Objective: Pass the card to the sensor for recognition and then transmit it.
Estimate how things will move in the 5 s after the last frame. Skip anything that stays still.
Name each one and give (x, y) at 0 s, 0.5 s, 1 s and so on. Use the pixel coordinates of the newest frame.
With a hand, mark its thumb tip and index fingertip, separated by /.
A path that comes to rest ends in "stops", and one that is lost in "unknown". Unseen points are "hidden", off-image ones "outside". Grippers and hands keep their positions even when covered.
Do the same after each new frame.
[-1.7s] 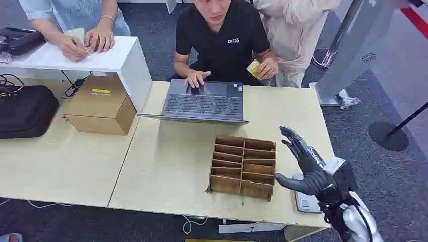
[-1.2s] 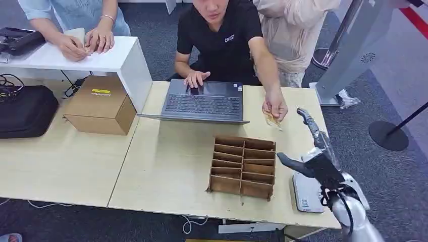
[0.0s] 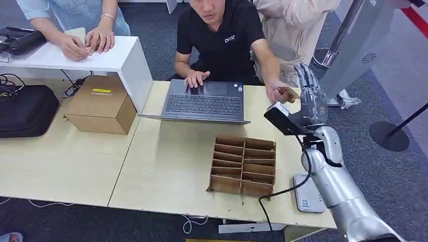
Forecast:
yellow printed card: (288, 93) (288, 93) (290, 95) (298, 92) (321, 111) (352, 146) (324, 160) (311, 170) (318, 173) (319, 178) (314, 181)
robot hand: (280, 109)/(296, 66) (284, 99)/(290, 80) (287, 95)/(290, 86) (296, 91)/(300, 83) (323, 108)/(329, 101) (359, 141)/(369, 135) (328, 154)/(334, 149) (314, 166)/(319, 160) (321, 170)/(326, 164) (322, 174)/(327, 168) (316, 176)/(320, 170)
left hand of person in black: (209, 73)/(201, 84) (209, 72)/(201, 84) (209, 72)/(201, 84) (211, 73)/(204, 86) (212, 72)/(207, 86) stops
right hand of person in black: (286, 89)/(292, 100) (285, 88)/(287, 100) (284, 90)/(282, 101) (282, 108)/(279, 115) (277, 119)/(276, 124) (271, 120)/(273, 124) stops

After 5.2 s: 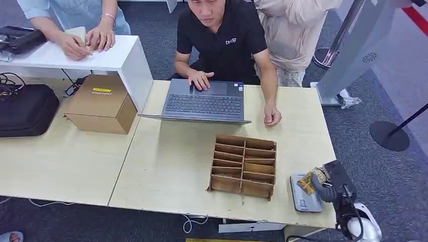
yellow printed card: (312, 181) (312, 171) (312, 162) (308, 108) (273, 60) hidden hidden hidden (288, 113) stops
robot hand: (314, 176)/(318, 170) (314, 168)/(319, 161) (315, 159)/(320, 153) (308, 109)/(312, 99) (268, 62)/(273, 49) (264, 62)/(272, 42) (259, 61)/(271, 36) (283, 72)/(301, 44) (325, 90)/(353, 62) (341, 142)/(377, 104) (323, 180)/(343, 139)
right hand of person in black: (269, 120)/(272, 124) (269, 120)/(272, 124) (269, 120)/(272, 124) (292, 112)/(292, 126) (274, 80)/(277, 93) (275, 82)/(278, 94) (276, 83)/(279, 95) (282, 92)/(284, 103) (292, 106)/(292, 114) (298, 111)/(295, 119) (300, 110)/(296, 120)

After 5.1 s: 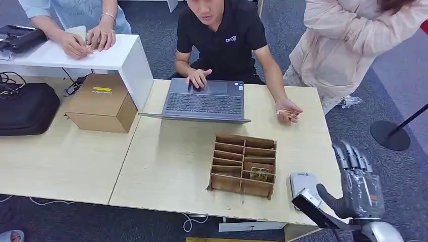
yellow and green printed card: (259, 174) (259, 174) (259, 174) (259, 174) (259, 174) (259, 175) (259, 175) (259, 176) (258, 166) (258, 127) (248, 82)
robot hand: (319, 186)/(334, 145) (283, 187)/(291, 146) (278, 186)/(283, 152) (273, 186)/(275, 159) (268, 185)/(267, 165) (266, 183)/(265, 166) (264, 182)/(264, 167) (262, 180)/(262, 168) (271, 166)/(266, 155) (272, 124)/(267, 116) (259, 73)/(257, 65)
right hand of person in black: (301, 110)/(296, 120) (302, 110)/(296, 120) (297, 109)/(292, 119) (292, 107)/(289, 119) (286, 105)/(286, 118) (287, 105)/(286, 118) (287, 105)/(287, 118) (288, 106)/(287, 118) (290, 105)/(288, 118) (287, 99)/(286, 111) (256, 75)/(256, 87)
left hand of person in blue: (85, 44)/(90, 51) (86, 45)/(90, 51) (84, 46)/(87, 53) (83, 47)/(84, 55) (82, 49)/(80, 56) (79, 48)/(77, 55) (76, 48)/(74, 54) (72, 47)/(71, 53) (82, 48)/(78, 56) (83, 47)/(80, 57) (86, 49)/(80, 57)
right hand of person in blue: (88, 42)/(93, 48) (88, 42)/(94, 48) (87, 44)/(92, 51) (86, 47)/(90, 53) (86, 49)/(88, 55) (86, 48)/(89, 56) stops

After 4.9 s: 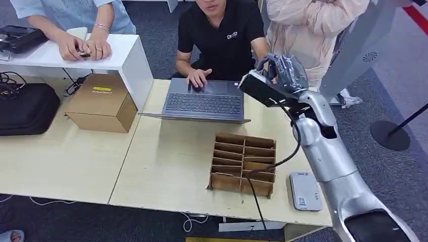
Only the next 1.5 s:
robot hand: (260, 76)/(257, 67) (253, 64)/(253, 55) (257, 68)/(257, 57) (254, 57)/(271, 35)
right hand of person in black: (260, 77)/(261, 88) (238, 70)/(235, 80) (250, 63)/(239, 81) (270, 86)/(273, 97)
left hand of person in blue: (87, 49)/(80, 57) (84, 46)/(80, 53) (83, 47)/(78, 53) (82, 29)/(82, 45)
right hand of person in blue: (88, 47)/(92, 57) (87, 45)/(90, 53) (88, 47)/(92, 57) (86, 27)/(88, 39)

